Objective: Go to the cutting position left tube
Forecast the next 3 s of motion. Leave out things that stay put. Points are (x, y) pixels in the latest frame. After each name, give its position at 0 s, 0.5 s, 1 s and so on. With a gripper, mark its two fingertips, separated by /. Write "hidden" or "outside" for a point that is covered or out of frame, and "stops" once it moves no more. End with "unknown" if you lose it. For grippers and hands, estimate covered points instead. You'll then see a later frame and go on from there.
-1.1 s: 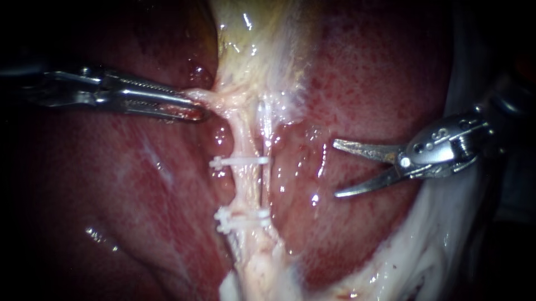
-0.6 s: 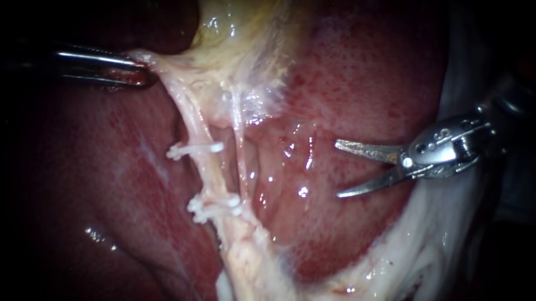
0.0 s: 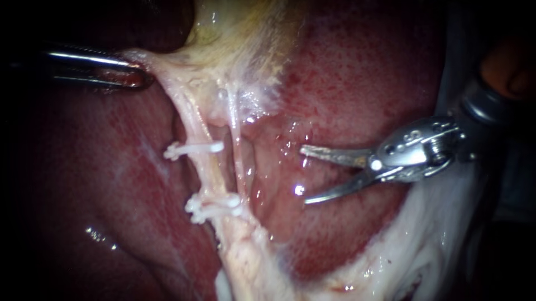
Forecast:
left gripper: (147, 69)/(152, 82) (151, 73)/(157, 85) (153, 74)/(159, 87) stops
right gripper: (301, 150)/(304, 202) (227, 168)/(229, 217) (225, 162)/(222, 205) (216, 167)/(207, 205) (179, 168)/(179, 206) (160, 170)/(165, 209) (150, 172)/(156, 212)

